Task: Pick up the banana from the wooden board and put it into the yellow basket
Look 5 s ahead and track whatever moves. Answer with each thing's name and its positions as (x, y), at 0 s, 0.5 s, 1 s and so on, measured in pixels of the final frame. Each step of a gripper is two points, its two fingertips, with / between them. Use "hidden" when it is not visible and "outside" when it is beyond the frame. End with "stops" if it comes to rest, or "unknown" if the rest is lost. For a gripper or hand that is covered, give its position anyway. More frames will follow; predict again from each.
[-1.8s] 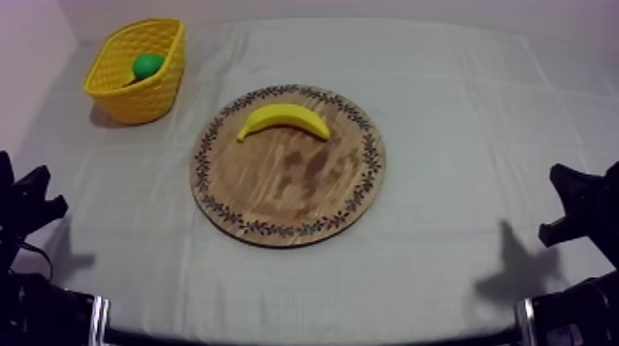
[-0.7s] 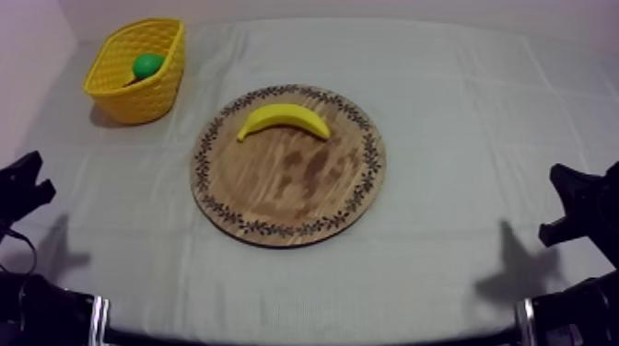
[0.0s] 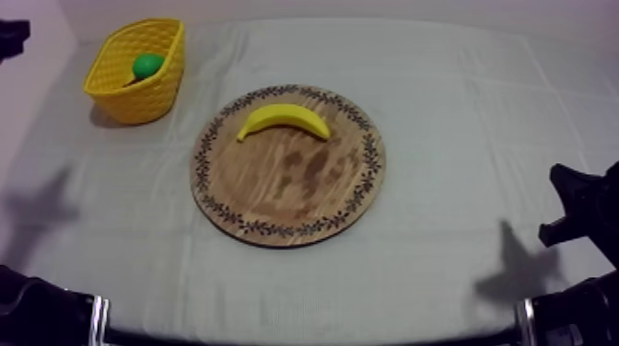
robot's left gripper: (19, 45)/(19, 45) outside outside (226, 25)/(226, 25) (216, 25)/(241, 55) (219, 34)/(239, 77) (245, 65)/(259, 104) (253, 86)/(266, 120) (259, 98)/(271, 131) (266, 99)/(277, 129) (268, 102)/(280, 131)

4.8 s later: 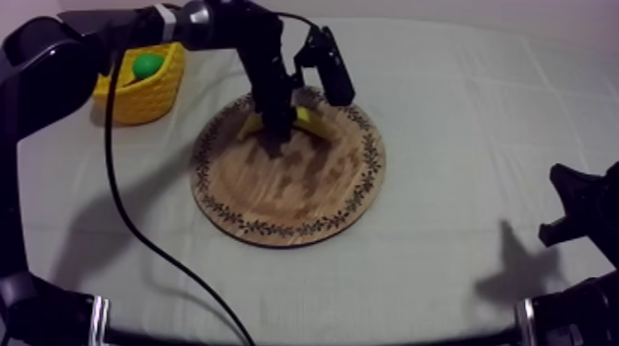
yellow banana: (283, 118) (276, 103) (269, 89) (207, 38) (137, 2) (119, 8) (132, 24) (139, 40) (141, 61) (142, 74) (142, 74)
green round fruit: (149, 68) (149, 68) (149, 68) (149, 68) (149, 68) (149, 68) (149, 68) (149, 68) (143, 68) (134, 68) (134, 68)
robot's left gripper: (268, 101)/(279, 131) (269, 102)/(278, 124) (258, 87)/(266, 105) (193, 39)/(205, 55) outside outside (119, 37)/(135, 39) (122, 46)/(138, 48) (112, 46)/(141, 48) (110, 19)/(117, 19) (72, 3)/(72, 3)

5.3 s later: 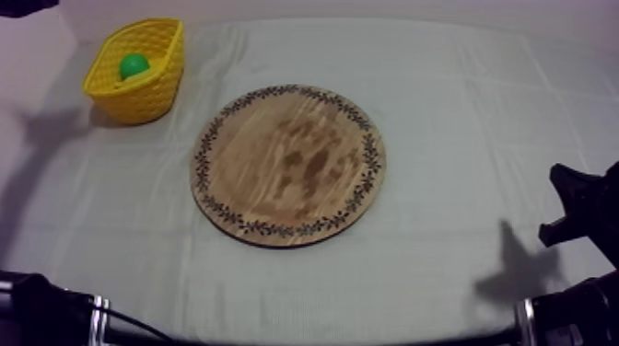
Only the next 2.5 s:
robot's left gripper: (46, 4)/(46, 4) (8, 47)/(9, 47) (25, 135)/(25, 135) (45, 172)/(45, 172) (43, 173)/(43, 173) unknown

